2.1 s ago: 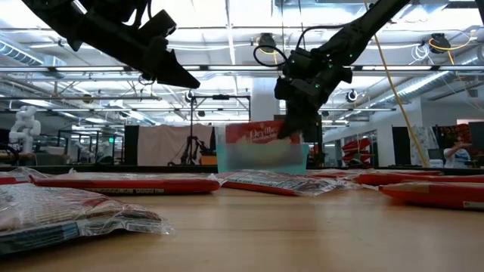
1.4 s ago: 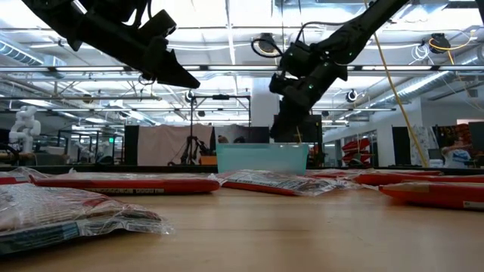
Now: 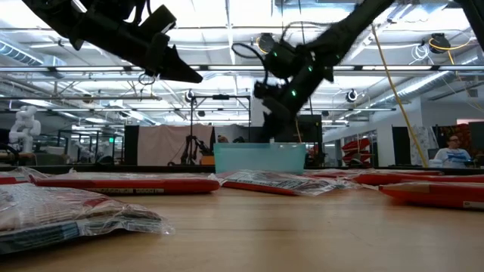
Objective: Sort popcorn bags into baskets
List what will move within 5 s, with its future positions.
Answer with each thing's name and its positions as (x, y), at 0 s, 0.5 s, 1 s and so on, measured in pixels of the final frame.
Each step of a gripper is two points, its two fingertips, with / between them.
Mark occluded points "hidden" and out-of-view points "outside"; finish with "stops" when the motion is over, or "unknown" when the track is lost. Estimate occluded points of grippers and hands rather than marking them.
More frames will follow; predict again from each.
red popcorn bag: (126, 183) (126, 183) (126, 183) (126, 183) (126, 183) (126, 183) (143, 182) (166, 178) (189, 164) (194, 153) (199, 147)
robot's left gripper: (200, 81)/(202, 80) (199, 83)/(201, 82) (198, 85)/(200, 84) (163, 123)/(161, 123) (100, 138)/(81, 132) (89, 170)/(60, 167) (92, 184)/(75, 186) (134, 166)/(134, 166) (164, 143)/(164, 144) (172, 125)/(172, 125) (177, 116)/(177, 116)
robot's right gripper: (258, 146)/(258, 146) (257, 169)/(257, 169) (258, 167)/(258, 167) (244, 131)/(244, 131) (224, 117)/(224, 117) (219, 115)/(219, 115) (216, 110)/(216, 110) (217, 112)/(217, 112) (229, 127)/(229, 127) (230, 117)/(235, 136) (228, 127)/(236, 148)

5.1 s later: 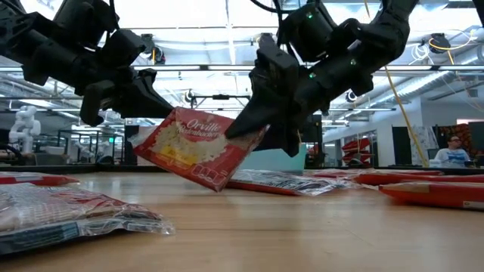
red popcorn bag: (200, 147) (222, 138) (259, 91) (261, 77) (251, 107) (256, 114) (255, 132) (255, 139) (256, 149) (256, 160) (256, 162)
red popcorn bag with white printed back: (275, 182) (290, 181) stops
robot's left gripper: (178, 115)/(178, 115) (178, 102)/(177, 104) (172, 105)/(172, 105) (173, 103)/(173, 103) (173, 104)/(172, 104) (172, 105)/(172, 104) (172, 104)/(172, 104) (172, 104)/(172, 103) (172, 103)/(172, 102) (172, 103)/(172, 102) (157, 127)/(157, 127)
robot's right gripper: (228, 135)/(234, 149) (250, 126)/(250, 127) (282, 82)/(282, 83) (280, 71)/(280, 71) (267, 99)/(267, 99) (270, 107)/(270, 107) (270, 127)/(270, 127) (270, 131)/(269, 131) (265, 129)/(265, 129) (256, 128)/(256, 129) (238, 116)/(238, 118)

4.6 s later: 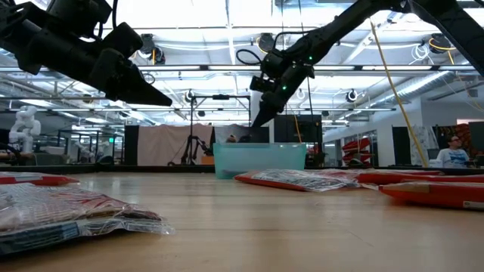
red popcorn bag: (26, 180) (26, 180) (26, 180) (26, 180) (26, 180) (36, 180) (53, 180) (129, 149) (177, 137) (206, 124) (227, 106)
robot's left gripper: (172, 103)/(172, 103) (150, 135)/(149, 135) (81, 140)/(68, 135) outside outside outside outside (74, 121)/(74, 121) (140, 101)/(140, 101) (171, 85)/(171, 85) (178, 56)/(178, 53)
robot's right gripper: (252, 129)/(252, 129) (232, 105)/(232, 107) (200, 81)/(200, 83) (192, 94)/(193, 96) (193, 95)/(194, 97) (193, 96)/(195, 97) (192, 94)/(193, 95) (192, 95)/(192, 94) (181, 132)/(190, 118) (195, 110)/(201, 105) (219, 96)/(220, 96)

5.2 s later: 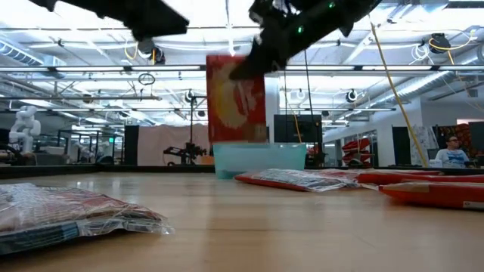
red popcorn bag: (236, 99) (243, 108) (237, 99) (213, 51) (212, 24) (224, 20) (232, 37) (240, 56) (249, 75) (259, 94) (257, 91)
robot's left gripper: (188, 31)/(190, 24) (225, 69)/(227, 59) (231, 66)/(231, 65) (196, 22)/(196, 22) outside outside (196, 15)/(196, 13) (186, 40)/(190, 30) (225, 70)/(227, 64) (234, 73)/(234, 72) (231, 80)/(230, 76)
robot's right gripper: (231, 78)/(231, 78) (237, 86)/(238, 87) (237, 81)/(237, 83) (241, 82)/(244, 86) (240, 70)/(244, 77) (242, 30)/(243, 38) (246, 41)/(246, 42) (271, 73)/(271, 73) (280, 88)/(280, 89) (283, 93)/(283, 94) (280, 90)/(281, 90)

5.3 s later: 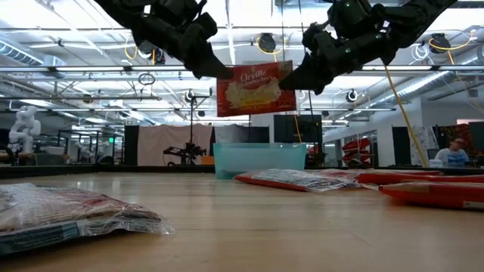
red popcorn bag: (256, 89) (253, 94) (256, 127) (259, 151) (259, 159) stops
red popcorn bag: (342, 175) (342, 175) (342, 175) (342, 175) (342, 175) (342, 175) (342, 175) (342, 175) (342, 174) (339, 165) (329, 147)
robot's left gripper: (230, 78)/(230, 77) (229, 85)/(229, 84) (236, 120)/(236, 119) (239, 130)/(240, 127) (241, 123)/(244, 118) (213, 103)/(214, 100) (205, 104)/(205, 101) (207, 98)/(206, 95) (206, 98)/(206, 95) (204, 103)/(204, 101) (208, 96)/(208, 94)
robot's right gripper: (278, 85)/(278, 86) (296, 73)/(299, 77) (295, 66)/(297, 70) (294, 64)/(296, 68) (294, 67)/(296, 72) (319, 114)/(322, 116) (360, 160)/(371, 162) (355, 173)/(374, 176) (356, 182)/(365, 183) (354, 153)/(354, 153) (347, 119)/(347, 119)

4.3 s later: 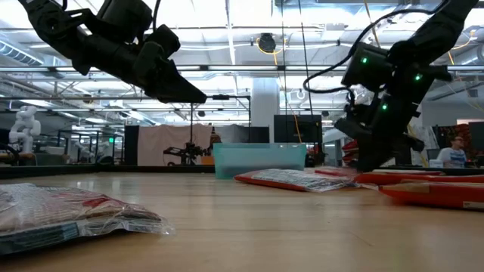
translucent teal basket: (259, 161) (259, 161) (259, 161) (259, 161) (259, 161) (259, 161) (259, 161) (245, 161) (231, 161) (233, 161) (247, 161)
red popcorn bag: (259, 168) (259, 168) (259, 168) (259, 168) (259, 168) (259, 168) (259, 168) (245, 168) (231, 168) (233, 168) (247, 168)
red popcorn bag: (256, 162) (256, 162) (256, 162) (256, 162) (256, 162) (256, 162) (256, 162) (242, 162) (228, 162) (231, 162) (244, 162)
red popcorn bag: (259, 159) (258, 159) (258, 159) (258, 159) (258, 159) (258, 159) (258, 159) (245, 159) (231, 159) (233, 159) (247, 159)
red popcorn bag: (343, 173) (333, 154) (326, 141) (334, 153) (342, 165) (347, 174) (345, 174) (334, 156) (312, 104) (293, 76) (290, 72)
robot's left gripper: (205, 100)/(205, 98) (205, 101)/(204, 99) (209, 91)/(210, 89) (209, 98)/(211, 94) (210, 95)/(212, 90) (211, 94)/(212, 90) (211, 94)/(212, 90) (211, 94)/(212, 90) (189, 121)/(194, 122) (179, 145)/(185, 147) (190, 150)/(195, 151)
robot's right gripper: (359, 174)/(360, 175) (349, 129)/(349, 129) (335, 95)/(335, 95) (324, 49)/(324, 49) (365, 139)/(368, 141) (387, 158)/(405, 161) (376, 180)/(385, 186) (350, 148)/(350, 148) (334, 89)/(334, 89) (317, 66)/(317, 66) (312, 61)/(312, 61)

